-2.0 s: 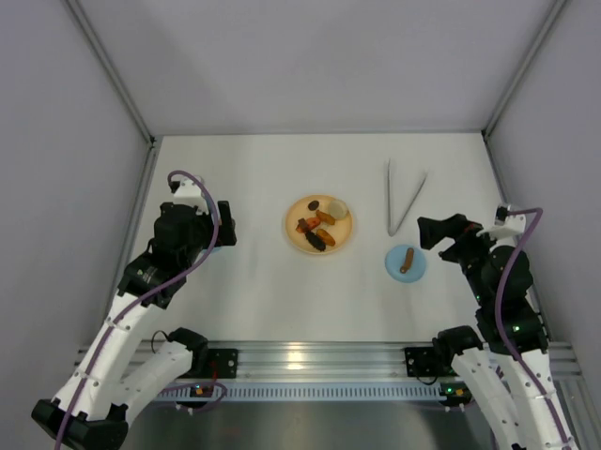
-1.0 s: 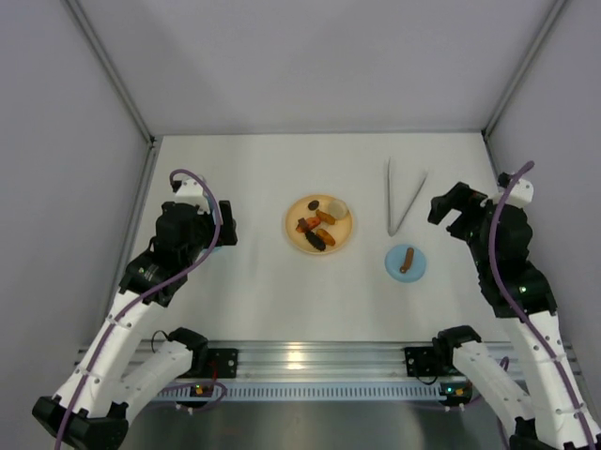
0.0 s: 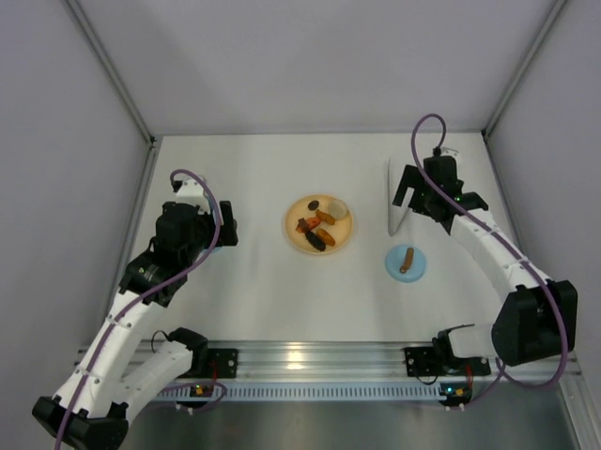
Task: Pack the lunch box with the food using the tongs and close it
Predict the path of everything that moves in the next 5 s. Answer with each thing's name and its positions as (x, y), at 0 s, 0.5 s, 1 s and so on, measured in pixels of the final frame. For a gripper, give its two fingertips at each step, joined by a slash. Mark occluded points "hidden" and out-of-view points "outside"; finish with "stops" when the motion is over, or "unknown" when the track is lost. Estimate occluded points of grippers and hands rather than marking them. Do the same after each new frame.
metal tongs: (400, 197) (400, 197) (400, 197) (400, 197) (400, 197) (402, 181) (390, 166) (353, 187) (349, 184) stops
robot's left gripper: (199, 223)/(234, 222) (198, 223)/(234, 222) (198, 223)/(234, 222) (200, 223)/(235, 223) (201, 223)/(236, 223) (206, 224)/(240, 225) (264, 206)/(289, 209) (328, 224)/(339, 234) (337, 220)/(346, 232) (346, 218)/(353, 229) (356, 216)/(357, 227)
robot's right gripper: (399, 198)/(431, 208) (396, 201)/(428, 209) (401, 189)/(430, 199) (407, 189)/(430, 198) (411, 197)/(421, 202) (415, 200)/(416, 200) (406, 157)/(407, 157) (358, 184)/(358, 184) (345, 184)/(345, 184) (342, 184)/(342, 184) (338, 186)/(337, 186)

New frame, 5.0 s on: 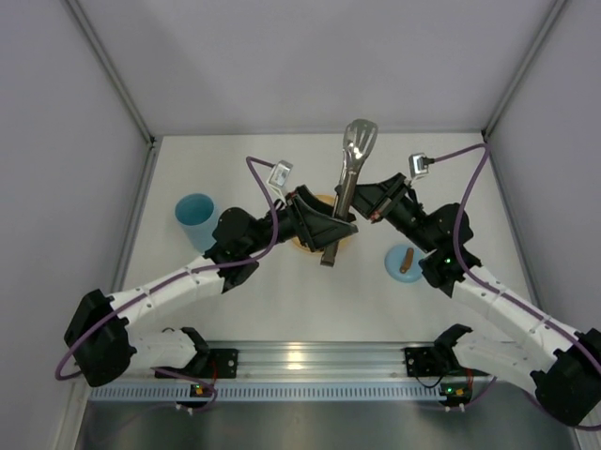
metal tongs: (347, 187) (350, 185) (353, 184) (351, 183) (347, 184) (344, 185) (337, 186) (328, 187) (322, 211) (323, 227) (325, 232)
robot's left gripper: (355, 216)/(357, 227) (356, 217)/(356, 227) (353, 219)/(354, 228) (353, 219)/(353, 227) (352, 218)/(354, 225) (349, 220)/(351, 226) (342, 217)/(347, 223) (325, 210)/(338, 214) (308, 234)/(323, 238) (309, 245)/(323, 250) (312, 249)/(326, 254)
robot's right gripper: (337, 186)/(337, 186) (340, 182)/(340, 182) (343, 180)/(343, 180) (341, 180)/(341, 180) (337, 182)/(337, 182) (339, 182)/(340, 183) (368, 178)/(372, 181) (397, 186)/(407, 191) (397, 202)/(410, 206) (397, 205)/(409, 208) (398, 207)/(410, 210)

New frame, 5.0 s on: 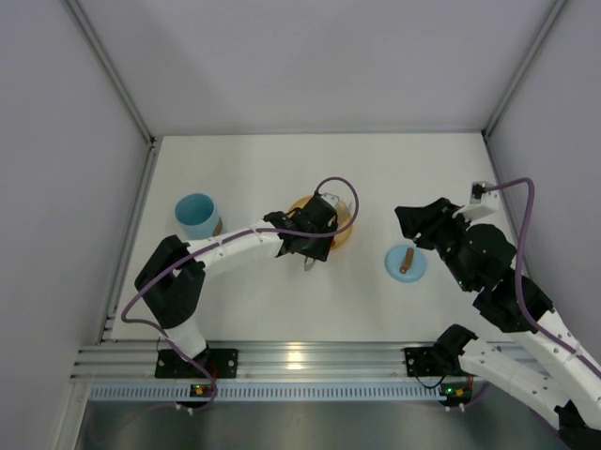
metal tongs: (325, 233) (325, 232) (312, 221) (280, 217) (241, 226) (209, 239) (201, 251) (201, 252) (202, 253) (204, 252) (208, 246)
white steamed bun: (339, 209) (338, 207) (323, 190) (289, 177) (241, 181) (201, 194) (192, 207) (192, 208) (192, 211) (195, 214) hidden
robot's left gripper: (311, 250)/(326, 255) (313, 252)/(323, 256) (305, 243)/(315, 246) (270, 238)/(281, 239) (235, 249)/(247, 248) (208, 264)/(221, 261) (201, 273)/(213, 270) (203, 277)/(215, 274) (202, 278)/(216, 274) (200, 278)/(220, 273) (202, 268)/(222, 263)
robot's right gripper: (398, 207)/(410, 211) (400, 208)/(411, 211) (404, 209)/(414, 211) (399, 205)/(410, 207) (382, 208)/(392, 208) (367, 207)/(378, 207) (363, 208)/(374, 208) (362, 208)/(372, 208) (361, 214)/(371, 214) stops

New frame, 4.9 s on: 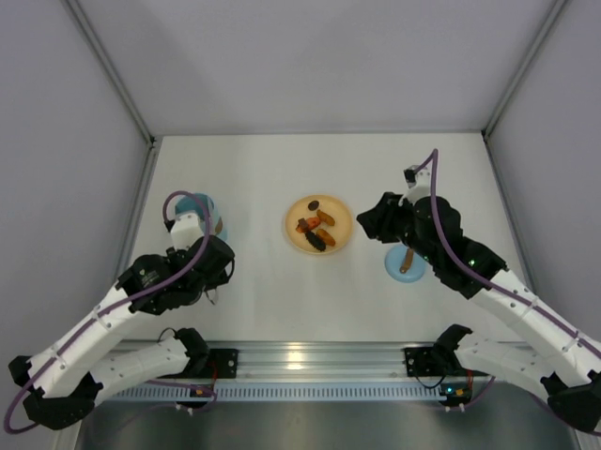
metal tongs: (206, 249) (218, 233) (247, 238) (277, 244) (295, 247) (291, 247) (292, 247) (290, 238) (254, 229) (212, 233) (202, 242)
small brown meat piece: (303, 225) (303, 225) hidden hidden hidden hidden hidden (301, 200) hidden (197, 195) hidden
robot's left gripper: (201, 274)/(220, 269) (212, 257)/(232, 255) (259, 259)/(276, 263) (280, 264)/(296, 268) (283, 265)/(297, 268) (282, 263)/(295, 266) (286, 264)/(294, 266) (283, 260)/(291, 261) (253, 245)/(262, 246) (210, 258)/(220, 257) (204, 262)/(215, 260)
robot's right gripper: (359, 216)/(369, 215) (362, 207)/(372, 207) (371, 208)/(382, 208) (374, 211)/(386, 211) (376, 215)/(387, 214) (376, 215)/(387, 215) (376, 216)/(387, 215) (376, 216)/(387, 216) (373, 217)/(384, 216) (365, 221)/(376, 220) (359, 221)/(369, 220)

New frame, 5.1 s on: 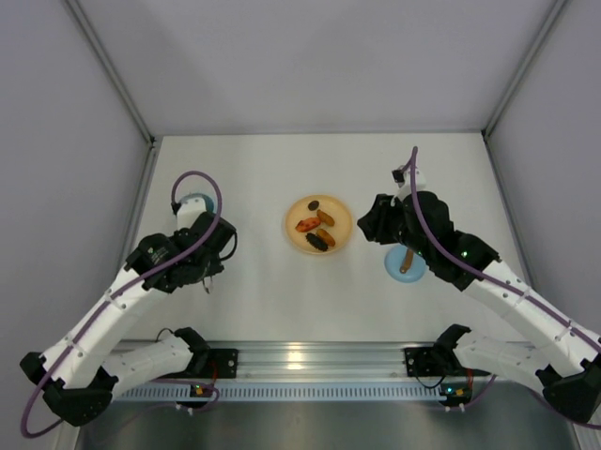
metal tongs: (202, 244) (198, 245) (222, 224) (280, 229) (298, 238) (297, 245) (295, 247) (294, 245) (295, 243) (290, 230) (257, 224)
red-orange shrimp: (308, 224) (308, 224) (308, 224) (308, 224) hidden hidden hidden (307, 221) (307, 218) (302, 200) (267, 187)
robot's left gripper: (200, 264)/(211, 261) (194, 267)/(204, 265) (214, 244)/(224, 243) (277, 249)/(289, 251) (289, 256)/(303, 260) (284, 262)/(300, 267) (283, 262)/(298, 266) (281, 260)/(294, 263) (284, 260)/(294, 263) (281, 247)/(291, 249) (248, 243)/(260, 244)
robot's right gripper: (359, 221)/(369, 220) (359, 221)/(369, 220) (360, 221)/(369, 220) (367, 219)/(377, 218) (371, 218)/(382, 218) (371, 218)/(382, 218) (371, 218)/(382, 218) (370, 219)/(381, 218) (369, 219)/(380, 219) (369, 219)/(380, 219) (364, 217)/(374, 216)

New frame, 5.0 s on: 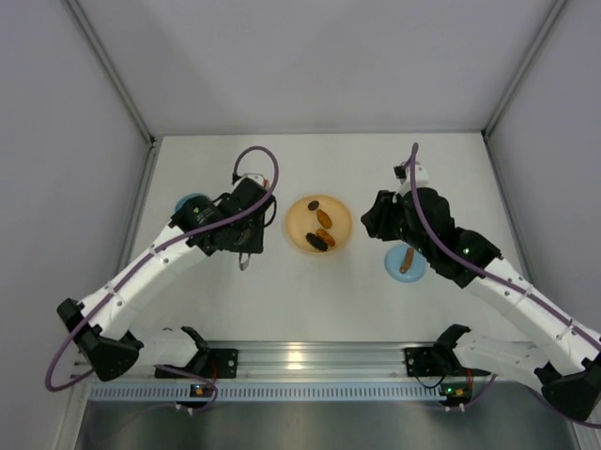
metal tongs: (254, 223) (219, 225) (197, 234) (198, 239) (208, 231) (259, 216) (312, 236) (319, 243) (319, 241) (316, 239) (289, 222)
red-orange shrimp: (264, 186) (226, 180) hidden hidden hidden hidden hidden hidden hidden hidden hidden
robot's left gripper: (245, 244)/(257, 245) (215, 246)/(228, 244) (193, 255)/(206, 253) (192, 262)/(209, 259) (196, 247)/(215, 244) (259, 235)/(276, 238) (300, 256)/(316, 260) (308, 259)/(324, 263) (311, 257)/(322, 260) (309, 255)/(319, 257) (279, 237)/(290, 239)
robot's right gripper: (363, 217)/(373, 216) (354, 220)/(364, 219) (353, 221)/(363, 220) (353, 221)/(362, 219) (353, 220)/(362, 219) (360, 218)/(370, 217) (372, 217)/(383, 216) (378, 220)/(390, 219) stops

